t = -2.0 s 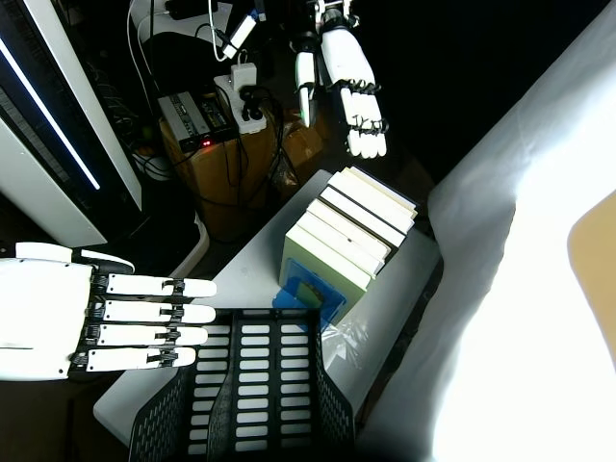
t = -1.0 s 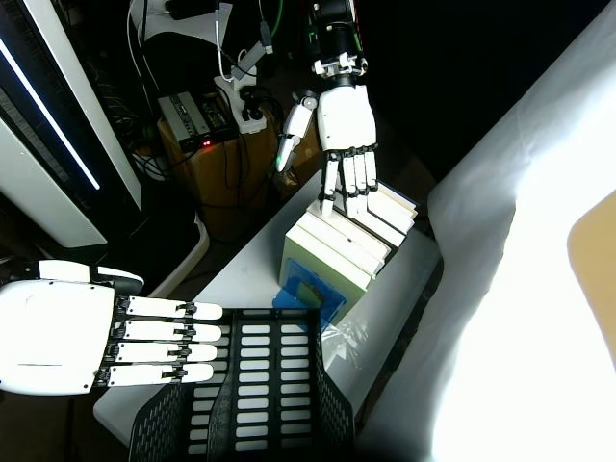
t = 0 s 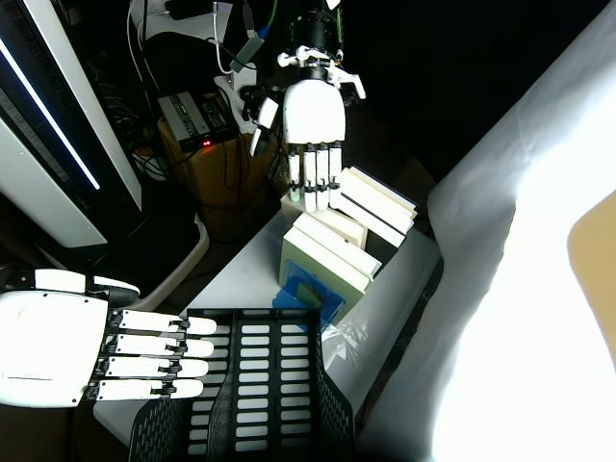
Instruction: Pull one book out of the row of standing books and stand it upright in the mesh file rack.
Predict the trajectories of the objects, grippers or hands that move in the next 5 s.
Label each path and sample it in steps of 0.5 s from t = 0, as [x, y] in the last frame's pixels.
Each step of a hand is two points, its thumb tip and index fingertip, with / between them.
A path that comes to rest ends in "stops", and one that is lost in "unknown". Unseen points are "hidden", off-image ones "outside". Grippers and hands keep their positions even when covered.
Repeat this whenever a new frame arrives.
beige book: [321, 230] [311, 226] [303, 223] [298, 220] stops
left robot hand: [139, 293]/[216, 326] [136, 295]/[213, 329] [135, 298]/[210, 331] [136, 291]/[212, 318] [141, 265]/[222, 272] [185, 228]/[248, 214] [239, 202]/[281, 178] [255, 198]/[298, 173] [259, 192]/[310, 167] [262, 186]/[317, 158] [264, 185]/[320, 154]
right robot hand: [253, 155]/[295, 200] [241, 144]/[279, 191] [228, 135]/[263, 184] [228, 125]/[265, 172] [258, 110]/[308, 152] [301, 92]/[369, 122] [340, 84]/[416, 93] [351, 88]/[426, 88] [353, 91]/[429, 92] [355, 91]/[432, 90] [364, 81]/[440, 74]

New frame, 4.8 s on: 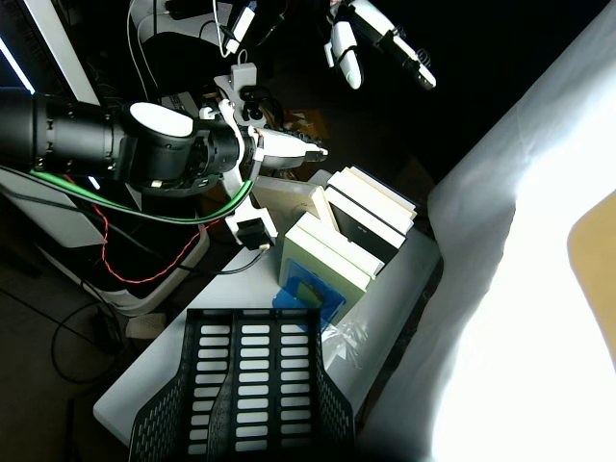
beige book: [299, 218] [299, 218] [299, 218] [299, 218] [297, 220] [293, 220] [291, 221] [301, 215] [310, 206] [310, 203] [315, 198]
left robot hand: [262, 183]/[318, 152] [267, 188]/[322, 156] [265, 194]/[316, 168] [266, 196]/[313, 175] [268, 198]/[304, 181] [269, 198]/[295, 183] [269, 199]/[292, 185] [275, 192]/[302, 176] [281, 180]/[311, 164] [282, 180]/[314, 162] [285, 185]/[322, 159]
right robot hand: [356, 89]/[434, 85] [372, 73]/[447, 63] [372, 66]/[449, 54] [371, 46]/[450, 51] [371, 36]/[452, 48] [372, 35]/[452, 46] [372, 35]/[451, 44] [368, 37]/[451, 47] [368, 40]/[452, 50] [369, 45]/[455, 55] [368, 51]/[456, 62]

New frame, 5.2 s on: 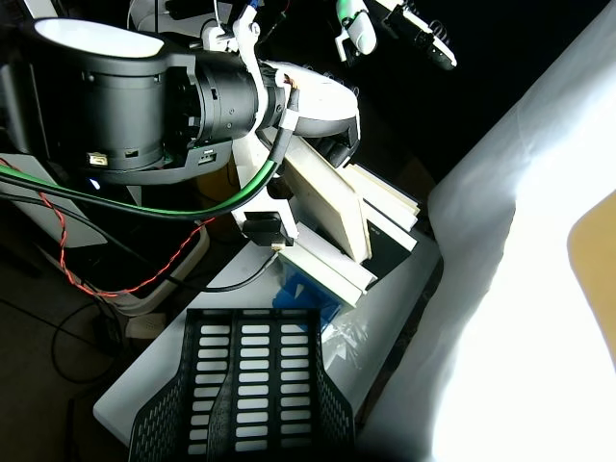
beige book: [318, 196] [342, 183] [354, 157] [382, 135] [320, 236] [268, 322] [280, 311] [293, 300] [306, 289] [303, 308] [298, 332]
left robot hand: [288, 188]/[327, 157] [308, 170]/[354, 140] [321, 138]/[371, 106] [327, 124]/[395, 72] [266, 199]/[354, 159] [199, 289]/[286, 265] [222, 285]/[298, 262] [245, 282]/[310, 260] [268, 278]/[322, 258] [265, 292]/[319, 279] [265, 307]/[319, 304]
right robot hand: [367, 53]/[455, 65] [367, 52]/[457, 67] [365, 56]/[455, 69] [362, 61]/[452, 74] [358, 67]/[448, 79] [355, 73]/[443, 84] [354, 67]/[443, 80] [353, 61]/[443, 77] [351, 55]/[443, 73] stops

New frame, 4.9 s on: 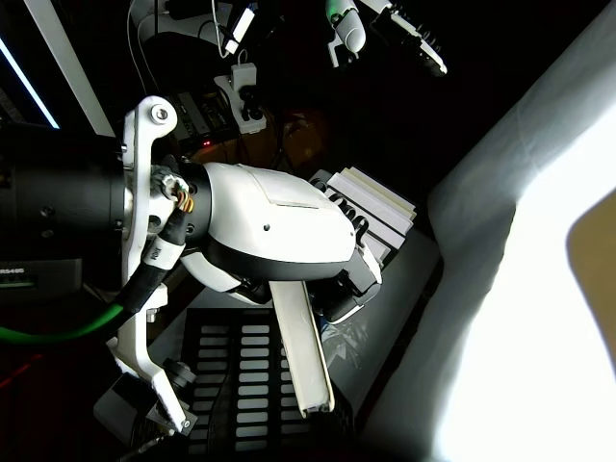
beige book: [296, 327] [299, 350] [294, 369] [289, 388] [280, 401] [266, 409] [266, 411] [265, 408] [270, 392] [270, 399] [268, 404]
left robot hand: [264, 303]/[318, 301] [266, 323]/[318, 318] [264, 346]/[313, 344] [261, 367]/[305, 368] [252, 384]/[294, 387] [238, 400]/[286, 403] [240, 403]/[286, 409] [243, 397]/[288, 407] [245, 389]/[291, 402] [246, 388]/[299, 402] [245, 394]/[300, 405]

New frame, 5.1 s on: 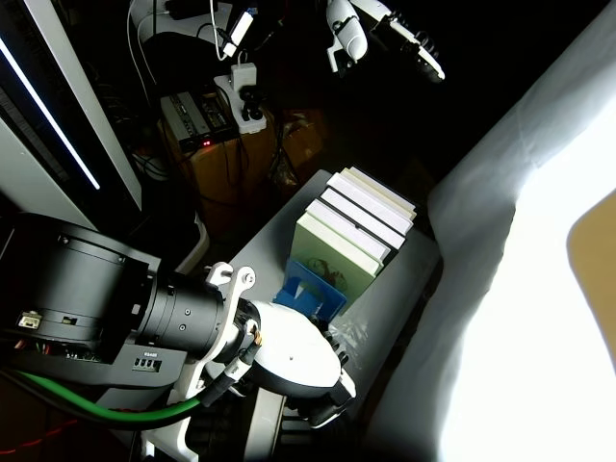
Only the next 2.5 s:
beige book: [268, 404] [292, 393] [298, 389] stops
left robot hand: [244, 396]/[299, 406] [249, 408]/[329, 401] [251, 368]/[338, 336] [269, 279]/[347, 255] [208, 216]/[310, 223] [178, 173]/[283, 180]
right robot hand: [357, 60]/[444, 79] [357, 60]/[443, 79] [357, 60]/[442, 79] [347, 67]/[434, 86] [330, 85]/[418, 108] [304, 78]/[405, 113]

